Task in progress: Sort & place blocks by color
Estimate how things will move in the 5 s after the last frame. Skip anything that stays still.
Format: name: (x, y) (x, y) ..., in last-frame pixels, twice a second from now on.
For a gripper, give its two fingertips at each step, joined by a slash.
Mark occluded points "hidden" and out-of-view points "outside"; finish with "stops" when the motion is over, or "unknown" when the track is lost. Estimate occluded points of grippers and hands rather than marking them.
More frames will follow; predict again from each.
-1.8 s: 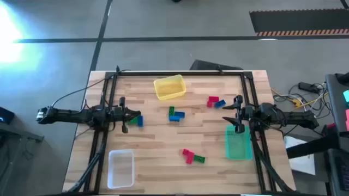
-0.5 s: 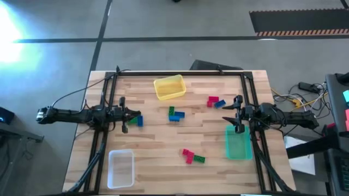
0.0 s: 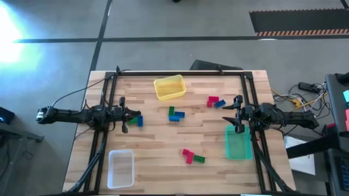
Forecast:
blue block: (140, 121) (140, 121) (140, 121) (140, 121) (140, 121) (140, 121) (140, 121) hidden hidden hidden (166, 127)
robot's left gripper: (142, 115)/(142, 115) (142, 114)/(142, 114) (137, 106)/(137, 107) (135, 103)/(135, 103) (143, 98)/(143, 98) (139, 113)/(139, 113) (140, 120)/(140, 120) (138, 122)/(142, 123) (141, 122)/(146, 124) (143, 122)/(145, 123) (159, 126)/(161, 128)
robot's right gripper: (221, 118)/(220, 110) (221, 118)/(220, 110) (222, 117)/(221, 109) (224, 115)/(223, 106) (224, 114)/(224, 106) (226, 113)/(225, 105) (226, 111)/(226, 102) stops

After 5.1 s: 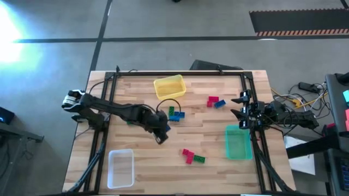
blue block: (166, 127) hidden (117, 168) (116, 164) stops
robot's left gripper: (161, 131)/(163, 133) (129, 163)/(132, 165) (112, 164)/(117, 167) (127, 154)/(131, 158) (161, 125)/(162, 131) (169, 101)/(169, 105) (167, 92)/(169, 95) (162, 105)/(163, 108) (159, 105)/(160, 108) (156, 101)/(157, 104) (155, 99)/(156, 102)
robot's right gripper: (227, 110)/(227, 101) (227, 110)/(227, 101) (227, 110)/(227, 101) (227, 110)/(228, 101) (226, 104)/(228, 96) (226, 97)/(229, 90) (227, 92)/(231, 87) (220, 100)/(222, 93) (211, 99)/(214, 93) (206, 101)/(212, 97) (208, 105)/(215, 103)

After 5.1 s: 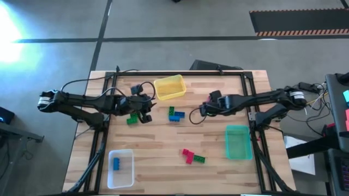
robot's left gripper: (155, 99)/(156, 103) (154, 98)/(155, 102) (154, 98)/(155, 101) (154, 98)/(155, 101) (154, 98)/(155, 101) (154, 98)/(155, 101) (154, 97)/(155, 101) (155, 97)/(156, 100) (155, 97)/(156, 100) (155, 98)/(157, 101) (164, 116)/(164, 119)
robot's right gripper: (208, 105)/(215, 103) (207, 103)/(214, 101) (205, 106)/(212, 104) (203, 105)/(210, 103) (203, 105)/(207, 104) (201, 104)/(205, 103) (201, 118)/(204, 115) (234, 144)/(239, 142) (242, 145)/(246, 142) (235, 141)/(241, 136) (216, 123)/(220, 117)

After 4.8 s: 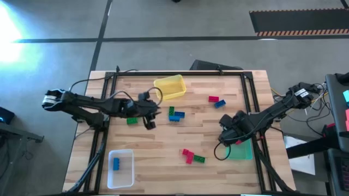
blue block: (174, 118) (174, 118) (174, 118) (174, 118) hidden hidden hidden hidden (124, 146) (121, 151) (122, 160)
robot's left gripper: (160, 109)/(161, 112) (170, 120)/(171, 123) (174, 120)/(174, 125) (174, 118)/(174, 125) (175, 114)/(175, 122) (174, 115)/(174, 121) (174, 117)/(174, 119) (175, 120)/(175, 123) (146, 134)/(147, 137) (117, 149)/(118, 152) (120, 151)/(122, 156)
robot's right gripper: (224, 130)/(229, 124) (210, 120)/(213, 113) (212, 118)/(215, 111) stops

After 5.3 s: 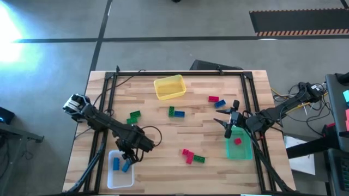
green block: (135, 114) (135, 114) (135, 114) (135, 114) (135, 114) (134, 113) hidden (170, 102) (171, 103) (171, 106) (171, 106)
robot's left gripper: (120, 151)/(123, 156) (132, 136)/(134, 141) (143, 112)/(144, 116) (138, 108)/(140, 115) (138, 109)/(140, 117) (138, 111)/(139, 115) (153, 104)/(154, 108) (173, 100)/(174, 105) (172, 98)/(173, 104) (173, 103)/(173, 109) (173, 102)/(173, 109)
robot's right gripper: (214, 119)/(216, 112) (214, 119)/(216, 112) (214, 118)/(216, 112) (214, 119)/(216, 112) (214, 118)/(216, 112) (214, 118)/(216, 112) (212, 119)/(214, 113) (204, 117)/(206, 112) (188, 116)/(190, 106) (175, 113)/(175, 99) (170, 109)/(171, 101)

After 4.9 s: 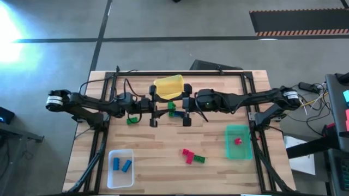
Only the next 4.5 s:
green block: (171, 106) (172, 106) (178, 90) (172, 81) (171, 82) (171, 84) stops
robot's left gripper: (173, 103)/(173, 109) (173, 103)/(173, 111) (163, 89)/(167, 101) (154, 81)/(160, 92) (157, 86)/(162, 96) (158, 87)/(163, 98) (160, 99)/(164, 108) (144, 115)/(150, 123) (131, 122)/(135, 131) (133, 115)/(135, 124)
robot's right gripper: (170, 110)/(170, 100) (171, 108)/(172, 103) (179, 94)/(180, 90) (173, 83)/(174, 79) (173, 85)/(174, 81) (173, 86)/(174, 80) (182, 85)/(183, 79) (186, 92)/(186, 86) (190, 96)/(190, 89) (191, 98)/(191, 92)

